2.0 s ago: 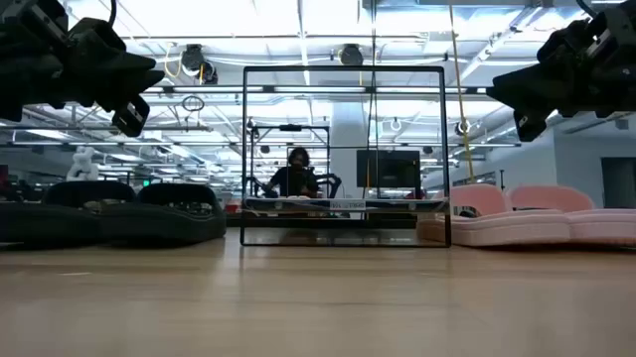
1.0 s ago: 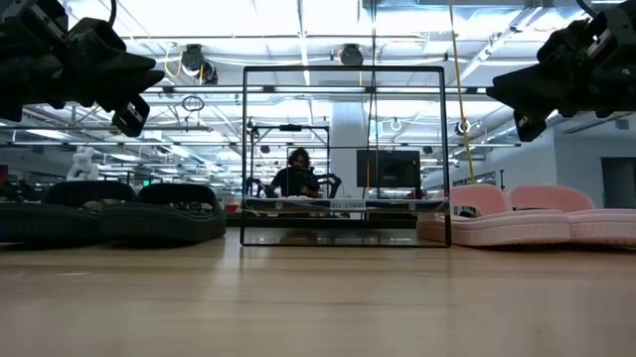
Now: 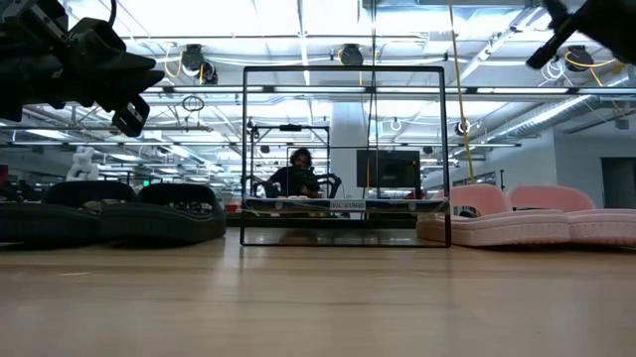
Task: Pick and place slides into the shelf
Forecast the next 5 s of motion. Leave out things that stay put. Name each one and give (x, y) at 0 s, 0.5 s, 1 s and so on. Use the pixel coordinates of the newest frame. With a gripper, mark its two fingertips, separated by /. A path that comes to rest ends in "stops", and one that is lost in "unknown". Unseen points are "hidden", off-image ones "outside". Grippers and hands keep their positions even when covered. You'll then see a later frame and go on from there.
robot's left gripper: (164, 78)/(157, 69) (178, 50)/(173, 40) (163, 7)/outside (146, 8)/outside (54, 99)/(55, 93) (75, 134)/(76, 132) (68, 149)/(66, 147) (66, 154)/(69, 148) (67, 168)/(61, 167) (97, 153)/(94, 147) (129, 175)/(131, 156)

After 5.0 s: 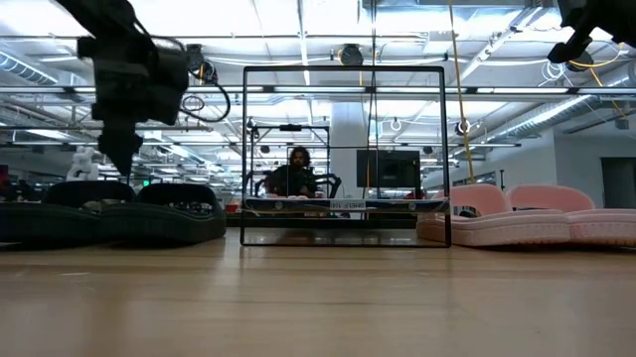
black slide sandal: (60, 213) (60, 213) (60, 213) (57, 215) (52, 216) (48, 217) (42, 188) (165, 126) (254, 62) (318, 65) (330, 107)
robot's left gripper: (126, 174)/(128, 155) (123, 196)/(129, 177) (122, 197)/(128, 179) (110, 211)/(116, 193) (110, 202)/(113, 189) (110, 193)/(110, 192) (78, 152)/(78, 151) (173, 79)/(173, 79) (241, 14)/(241, 14) (296, 37)/(296, 37) (310, 77)/(310, 77)
robot's right gripper: outside outside outside outside outside outside outside outside outside outside/(546, 1) outside/(546, 1)

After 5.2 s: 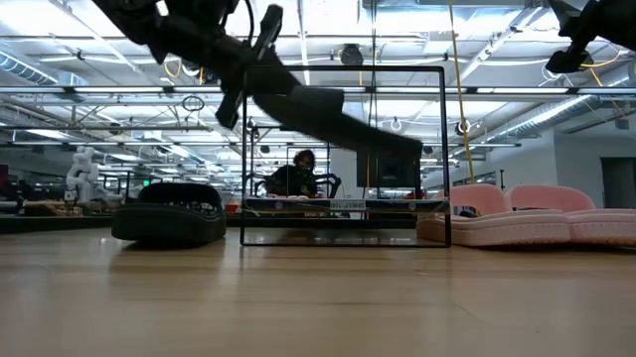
black slide sandal: (335, 124) (331, 138) (328, 149) (326, 152) (333, 151) (346, 146) (359, 141) (366, 151) (379, 159) (375, 169) (372, 172)
black wire-frame shelf: (345, 157) (345, 157) (345, 157) (345, 157) (352, 156) (364, 155) (375, 154) stops
pink slide sandal: (491, 218) (491, 218) (491, 218) (491, 218) (494, 218) (500, 219) (506, 219) (507, 219) (518, 219) stops
pink slide sandal: (574, 215) (574, 215) (574, 215) (574, 215) (577, 215) (582, 215) (586, 215) (587, 215) (596, 215) stops
robot's left gripper: (305, 95)/(305, 95) (297, 107)/(297, 107) (294, 110)/(294, 110) (294, 110)/(294, 110) (286, 128)/(286, 128) (317, 118)/(317, 118) (325, 99)/(325, 99) (325, 109)/(325, 109) (342, 122)/(342, 122) (325, 138)/(325, 138) (314, 157)/(314, 157)

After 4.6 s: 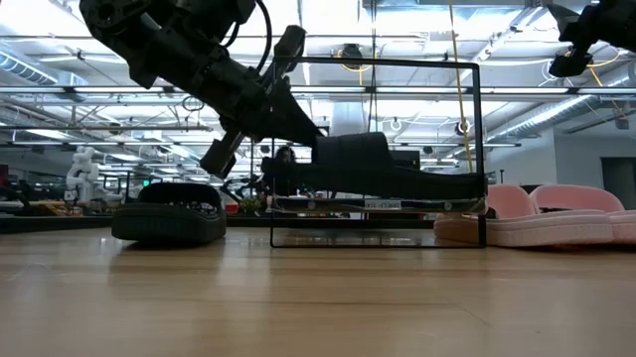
black slide sandal: (170, 214) (170, 214) (170, 214) (170, 214) (170, 214) (170, 214) (170, 214) (170, 214) (170, 214) (164, 215) (152, 216)
robot's left gripper: (323, 142)/(323, 142) (313, 159)/(313, 159) (311, 158)/(318, 148) (277, 152)/(289, 137) (215, 127)/(227, 115) (186, 160)/(196, 150) (182, 197)/(190, 187) (181, 198)/(188, 189) (179, 202)/(186, 192) (184, 210)/(191, 199) (179, 200)/(185, 186)

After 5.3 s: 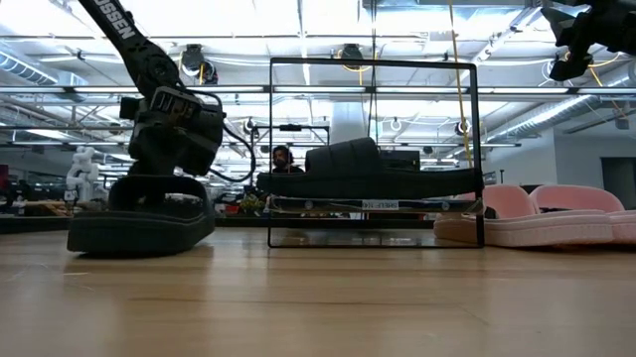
black slide sandal: (145, 217) (143, 218) (149, 216) (154, 198) (159, 176) (197, 101) (268, 69) (333, 99) (357, 126) (361, 140) (359, 152)
robot's left gripper: (158, 196)/(164, 182) (144, 193)/(148, 180) (151, 185)/(151, 185) (166, 140)/(166, 140) (148, 117)/(148, 117) (178, 61)/(178, 61) (250, 26)/(250, 26) (322, 59)/(322, 59) (339, 82)/(339, 82) (333, 103)/(333, 103) (326, 119)/(326, 119)

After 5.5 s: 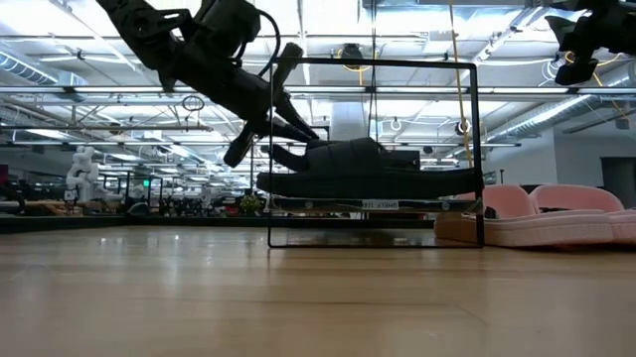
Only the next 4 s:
robot's left gripper: (316, 140)/(316, 140) (312, 147)/(313, 146) (303, 160)/(309, 152) (295, 170)/(302, 161) (297, 160)/(304, 151) (283, 154)/(289, 145) (226, 124)/(233, 117) (204, 122)/(211, 115) (204, 124)/(211, 118)
robot's right gripper: (547, 9)/(543, 19) (547, 9)/(543, 19) (547, 9)/(543, 19) (547, 9)/(543, 19) (547, 9)/(543, 19) (533, 3)/(530, 13) outside (516, 18)/(512, 27) (512, 12)/(508, 18)

